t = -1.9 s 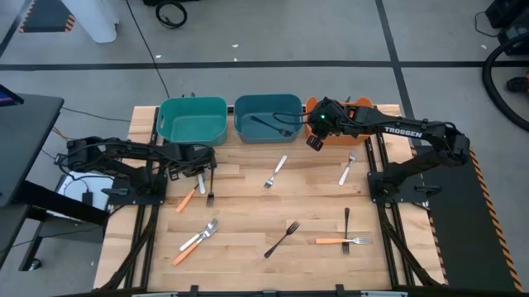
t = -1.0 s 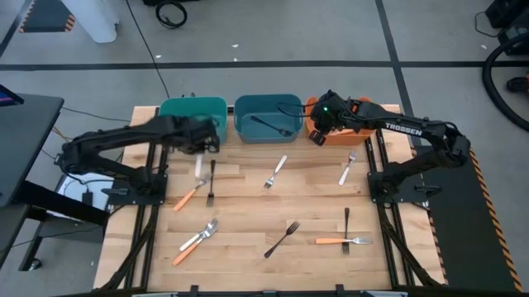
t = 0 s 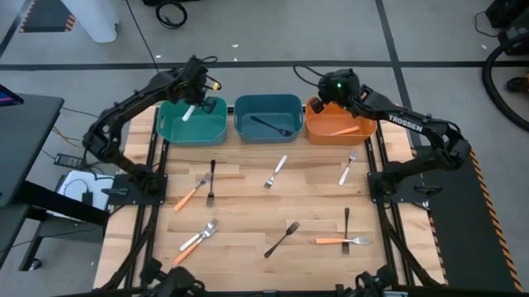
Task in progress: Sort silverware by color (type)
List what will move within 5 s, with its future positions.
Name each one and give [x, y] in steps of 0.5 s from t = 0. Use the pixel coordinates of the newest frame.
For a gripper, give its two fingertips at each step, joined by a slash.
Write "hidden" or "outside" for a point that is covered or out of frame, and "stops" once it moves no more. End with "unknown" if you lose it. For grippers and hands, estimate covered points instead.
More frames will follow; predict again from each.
white-handled fork: [193, 107] [195, 110] [197, 113] [200, 121] [202, 127] stops
robot's left gripper: [199, 98]/[200, 98] [199, 100]/[200, 101] [200, 107]/[202, 108] [200, 109]/[203, 111] [215, 109]/[218, 111] [233, 128]/[236, 131] [236, 139]/[239, 143] [233, 146]/[235, 151] [239, 150]/[240, 155] [242, 149]/[244, 153] [243, 149]/[244, 153]
robot's right gripper: [318, 87]/[323, 84] [322, 80]/[327, 77] [324, 84]/[328, 81] [325, 85]/[329, 82] [333, 108]/[337, 104] [339, 153]/[340, 148] [337, 178]/[338, 174] [336, 210]/[336, 206] [337, 244]/[337, 239] [339, 249]/[339, 243] [342, 248]/[343, 242]

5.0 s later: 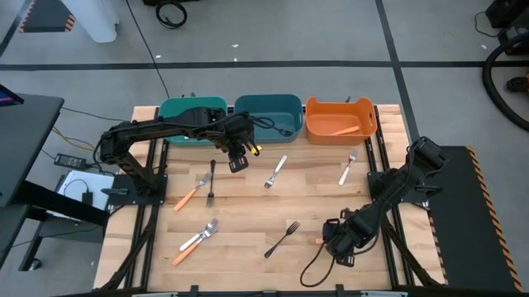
orange-handled fork: [343, 241] [343, 241] [343, 239] [339, 236] [338, 202] [340, 149] [340, 112] [332, 106] [331, 117] stops
robot's left gripper: [243, 149]/[244, 153] [246, 148]/[247, 152] [247, 147]/[248, 152] [247, 147]/[248, 151] [240, 143]/[241, 148] [243, 131]/[245, 135] [249, 127]/[251, 131] [248, 126]/[251, 129] [238, 130]/[242, 133] [229, 144]/[233, 146] [229, 156]/[233, 158]
robot's right gripper: [342, 248]/[343, 242] [345, 246]/[346, 240] [344, 242]/[345, 237] [344, 240]/[344, 238] [333, 220]/[334, 219] [345, 152]/[346, 151] [345, 111]/[346, 109] [343, 110]/[345, 107] [346, 97]/[349, 93] [334, 87]/[337, 83] [333, 85]/[336, 81]

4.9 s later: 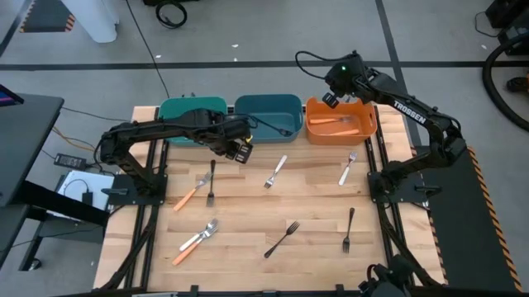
white-handled fork: [276, 172] [276, 172] [276, 172] [276, 172] [273, 169] [258, 158] [243, 146] [223, 128] [205, 112] [199, 117] [192, 126]
robot's left gripper: [229, 152]/[233, 154] [243, 161]/[247, 164] [279, 167]/[283, 170] [272, 170]/[277, 173] [272, 174]/[276, 177] [270, 175]/[270, 175] [259, 166]/[259, 166] [215, 129]/[215, 129] [200, 117]/[200, 117] [197, 117]/[199, 118] [193, 122]/[197, 126]
robot's right gripper: [332, 84]/[336, 80] [330, 91]/[334, 87] [327, 94]/[331, 91] [330, 98]/[333, 94] [331, 99]/[334, 96] [331, 100]/[335, 97] [331, 100]/[335, 97] [333, 103]/[336, 99] [334, 107]/[337, 103] stops

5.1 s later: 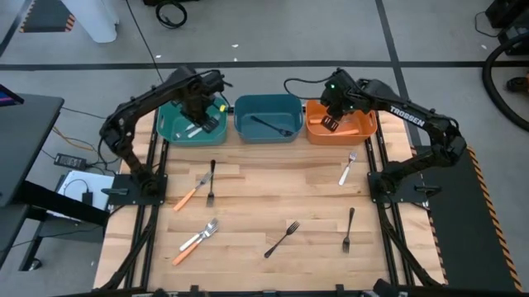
orange-handled fork: [195, 246] [195, 246] [195, 246] [195, 246] [195, 246] [195, 246] [195, 246] [193, 244] [191, 243] [193, 239] [198, 234]
white-handled fork: [199, 235] [199, 235] [199, 235] [199, 235] hidden hidden hidden hidden [190, 225] stops
robot's left gripper: [194, 123]/[198, 126] [201, 148]/[206, 152] [198, 192]/[202, 197] [189, 225]/[194, 232] [198, 235]/[203, 242] [192, 241]/[197, 247] [196, 240]/[202, 246] [196, 242]/[202, 247] [188, 236]/[193, 241] [190, 238]/[193, 242] [198, 233]/[199, 235]
robot's right gripper: [329, 112]/[331, 108] [316, 127]/[318, 123] [312, 133]/[314, 129] [308, 136]/[311, 132] [300, 141]/[303, 138] [298, 149]/[301, 145] stops

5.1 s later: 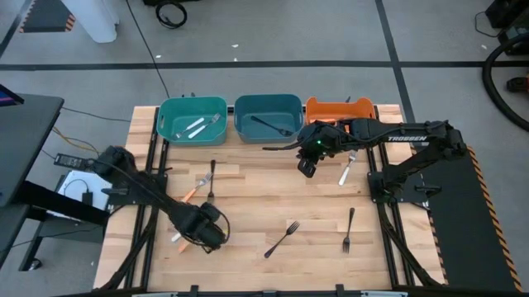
orange-handled fork: [199, 233] [231, 193] [254, 157] [260, 137] [259, 134] hidden hidden hidden [341, 122] [339, 126] [339, 126]
robot's left gripper: [201, 232]/[202, 233] [233, 200]/[234, 201] [260, 151]/[261, 152] [262, 131]/[263, 132] [262, 130]/[263, 130] [261, 128]/[263, 129] [261, 124]/[263, 125] [260, 126]/[262, 127] [255, 129]/[257, 131] stops
robot's right gripper: [297, 157]/[299, 153] [294, 173]/[295, 170] [281, 164]/[282, 159] [266, 152]/[268, 145] [258, 145]/[261, 138] [264, 137]/[265, 135] [308, 115]/[309, 113] [340, 113]/[341, 112] [342, 120]/[344, 116] [344, 108]/[347, 103] [340, 94]/[344, 89]

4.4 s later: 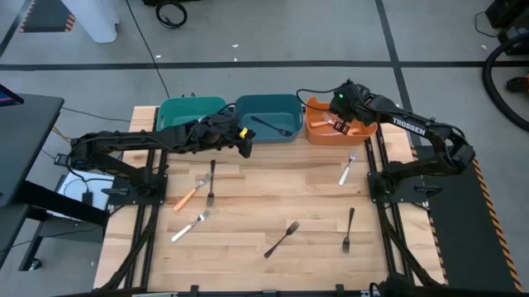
robot's left gripper: [253, 131]/[255, 133] [251, 127]/[254, 129] [244, 142]/[247, 143] [225, 173]/[228, 174] [217, 179]/[220, 180] [196, 182]/[199, 184] [188, 185]/[191, 186] [213, 183]/[216, 184] [211, 184]/[215, 185] [211, 184]/[214, 185] [216, 185]/[216, 185]
robot's right gripper: [343, 111]/[345, 106] [341, 95]/[345, 90] [340, 94]/[343, 89] [336, 98]/[339, 93] [335, 115]/[339, 110] [334, 120]/[337, 115] stops

